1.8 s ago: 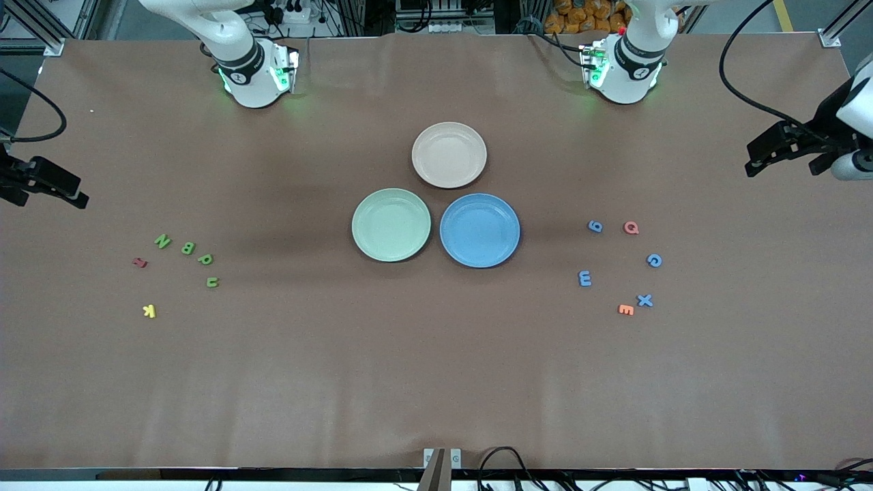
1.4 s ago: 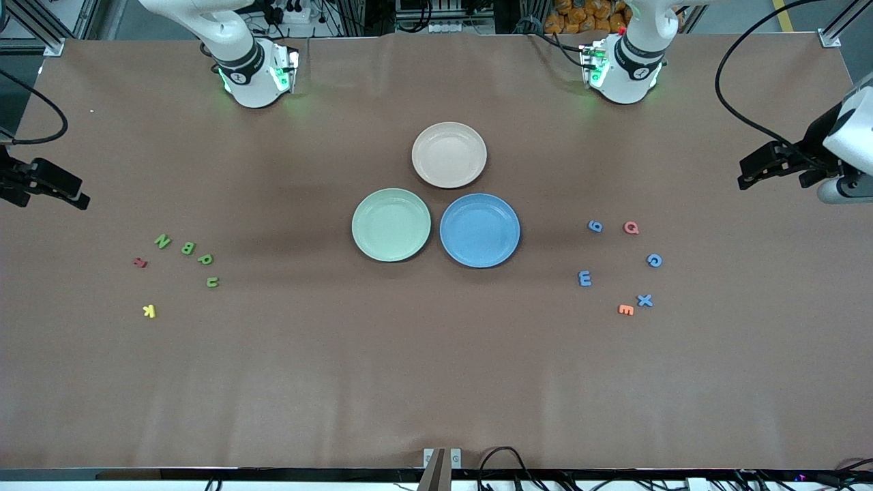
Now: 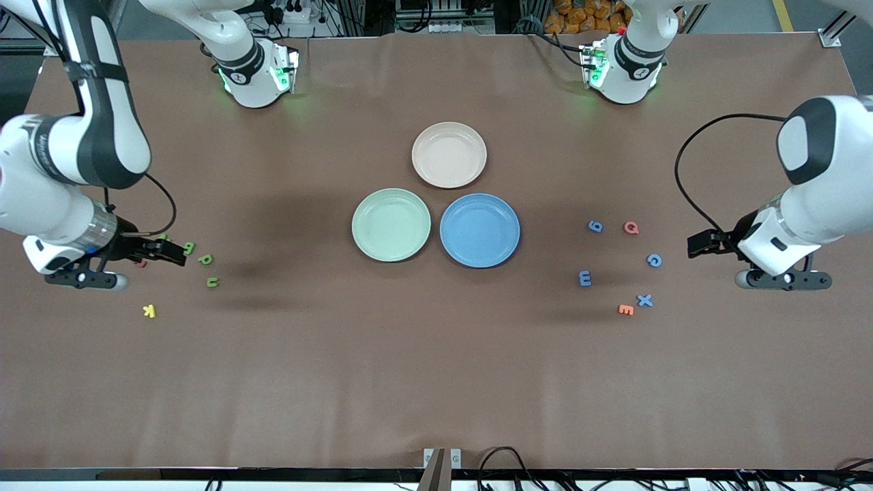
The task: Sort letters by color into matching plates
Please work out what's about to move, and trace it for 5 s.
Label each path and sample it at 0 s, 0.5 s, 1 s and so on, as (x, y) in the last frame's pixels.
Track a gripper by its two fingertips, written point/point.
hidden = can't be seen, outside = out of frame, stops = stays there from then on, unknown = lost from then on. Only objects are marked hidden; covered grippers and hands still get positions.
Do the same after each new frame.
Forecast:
robot's left gripper: (691, 254)/(736, 256) (685, 259)/(729, 260) (686, 260)/(729, 261) (680, 266)/(722, 266) (672, 276)/(713, 277) (659, 288)/(698, 289) (646, 296)/(683, 297) (638, 299)/(673, 300) (637, 301)/(665, 302) stops
robot's right gripper: (143, 259)/(182, 262) (172, 269)/(208, 272) (183, 273)/(217, 277) (188, 275)/(221, 279) (198, 275)/(229, 282) (200, 275)/(230, 282) (203, 279)/(229, 285) (205, 283)/(217, 286) (206, 284)/(215, 286) (213, 282)/(223, 285) (251, 271)/(261, 274)

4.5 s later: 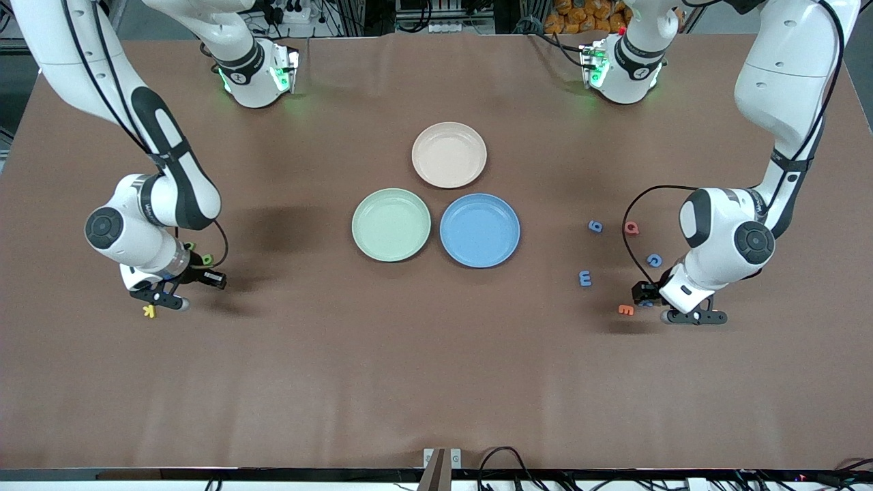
robot's left gripper: (636, 301)/(662, 302) (636, 302)/(659, 303) (636, 302)/(658, 303) (635, 302)/(656, 303) (639, 303)/(652, 303) (639, 303)/(652, 304) (643, 307)/(656, 308) (642, 303)/(656, 304) (639, 293)/(653, 294) (615, 281)/(629, 281) (588, 261)/(602, 261)
robot's right gripper: (213, 282)/(223, 285) (250, 272)/(259, 275) (306, 255)/(316, 258) (345, 235)/(355, 238) (371, 228)/(381, 232) (369, 220)/(394, 229) (321, 242)/(352, 256) (251, 265)/(281, 282) (197, 269)/(224, 287) (183, 263)/(209, 281) (187, 255)/(212, 272)

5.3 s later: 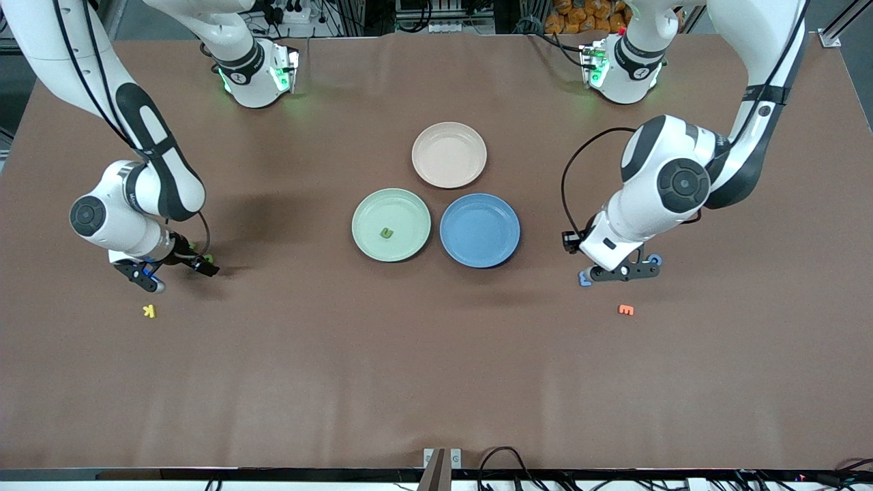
green letter P: (206, 259) hidden hidden hidden hidden hidden hidden hidden hidden (341, 240) (354, 240)
robot's left gripper: (571, 250)/(586, 249) (542, 235)/(557, 234) (515, 220)/(530, 217) (500, 211)/(514, 208) (488, 212)/(501, 208) (480, 215)/(509, 207) (481, 220)/(517, 210) (502, 234)/(538, 224) (540, 252)/(577, 245) (570, 262)/(607, 256) (581, 273)/(615, 266)
robot's right gripper: (190, 253)/(215, 270) (193, 251)/(218, 268) (201, 254)/(221, 267) (203, 256)/(217, 265) (204, 257)/(215, 264) (204, 258)/(212, 263) (205, 258)/(212, 263) (212, 260)/(219, 264) (255, 257)/(263, 262) (322, 240)/(330, 245) (362, 224)/(370, 229)

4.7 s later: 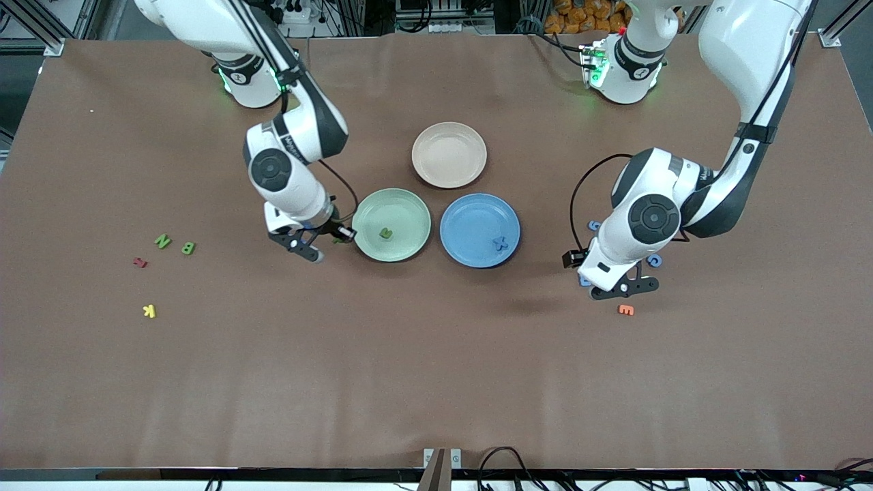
green letter P: (341, 240) (361, 240) (378, 240) stops
robot's left gripper: (574, 264)/(610, 258) (584, 276)/(614, 271) (576, 280)/(599, 277) (574, 279)/(596, 276) (577, 279)/(596, 277) stops
robot's right gripper: (339, 234)/(348, 238) (367, 225)/(375, 230) (363, 224)/(383, 237) (321, 237)/(350, 254) (258, 255)/(287, 272) (212, 256)/(243, 270) (168, 249)/(202, 258) (163, 247)/(196, 254) (163, 248)/(195, 256) (167, 249)/(198, 257) (170, 244)/(200, 252)

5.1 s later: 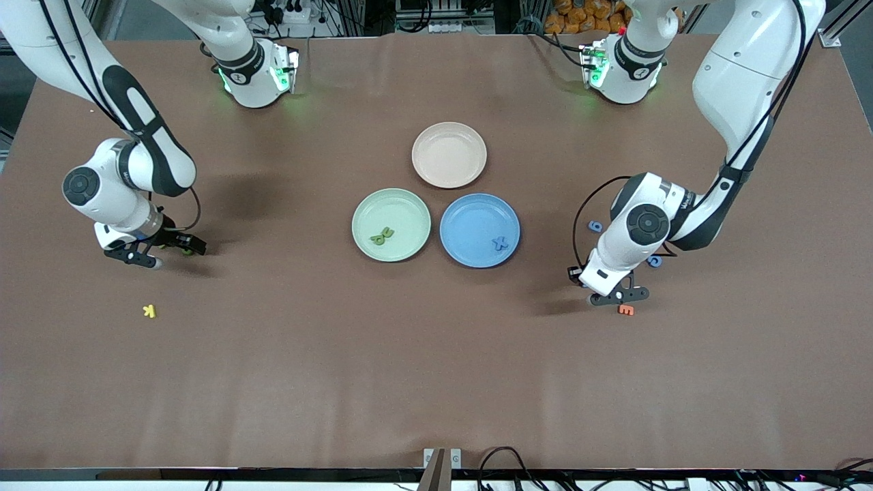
green letter B: (188, 248) (188, 248) (188, 248) (188, 248) (188, 248) (225, 240) (277, 229) (330, 218) (360, 218) (370, 226) (371, 228)
robot's left gripper: (580, 282)/(590, 281) (567, 274)/(577, 272) (534, 251)/(544, 249) (499, 231)/(509, 228) (485, 219)/(495, 216) (480, 219)/(496, 214) (481, 222)/(508, 212) (516, 233)/(544, 224) (576, 253)/(604, 243) (612, 261)/(641, 252) (649, 267)/(678, 259)
robot's right gripper: (171, 243)/(201, 251) (176, 241)/(205, 248) (182, 245)/(201, 249) (186, 247)/(196, 249) (187, 247)/(195, 249) (211, 246)/(220, 248) (263, 237)/(272, 240) (326, 219)/(335, 221) (354, 215)/(363, 218) (369, 222)/(378, 226) (354, 215)/(383, 228)

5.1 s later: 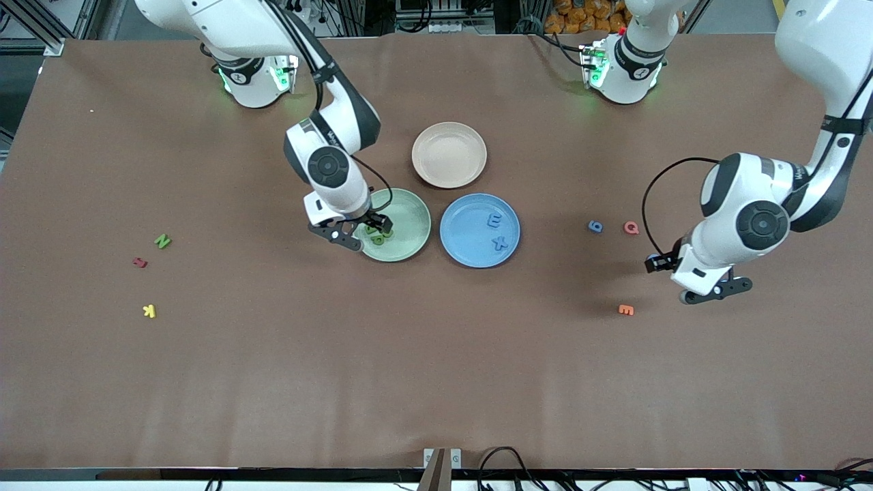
robot's right gripper: (350, 216)/(381, 229) (290, 238)/(322, 252) (219, 250)/(248, 267) (155, 242)/(179, 263) (140, 237)/(165, 256) (137, 231)/(161, 248) (143, 227)/(168, 244) (147, 227)/(171, 244) (148, 229)/(172, 246) stops

